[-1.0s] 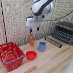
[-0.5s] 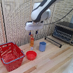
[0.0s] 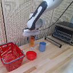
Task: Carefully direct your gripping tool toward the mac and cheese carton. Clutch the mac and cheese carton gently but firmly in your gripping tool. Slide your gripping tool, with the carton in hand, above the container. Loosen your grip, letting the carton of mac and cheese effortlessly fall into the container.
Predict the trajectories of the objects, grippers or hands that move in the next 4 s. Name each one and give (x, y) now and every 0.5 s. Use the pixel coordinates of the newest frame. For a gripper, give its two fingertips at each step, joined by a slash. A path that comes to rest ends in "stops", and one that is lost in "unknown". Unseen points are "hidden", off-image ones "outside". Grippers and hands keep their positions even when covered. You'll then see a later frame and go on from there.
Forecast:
orange mac and cheese carton: (32, 43) (32, 43) (32, 43) (31, 41) (31, 34) (28, 29) (22, 27) (15, 30) (8, 39)
gripper: (34, 39)/(29, 40) (35, 40)/(29, 41) (34, 40)/(30, 41) (33, 39)/(31, 39) (33, 31)/(31, 31) (29, 26)/(27, 26) (22, 23)/(20, 23) (15, 26)/(12, 26) (7, 38)/(4, 39)

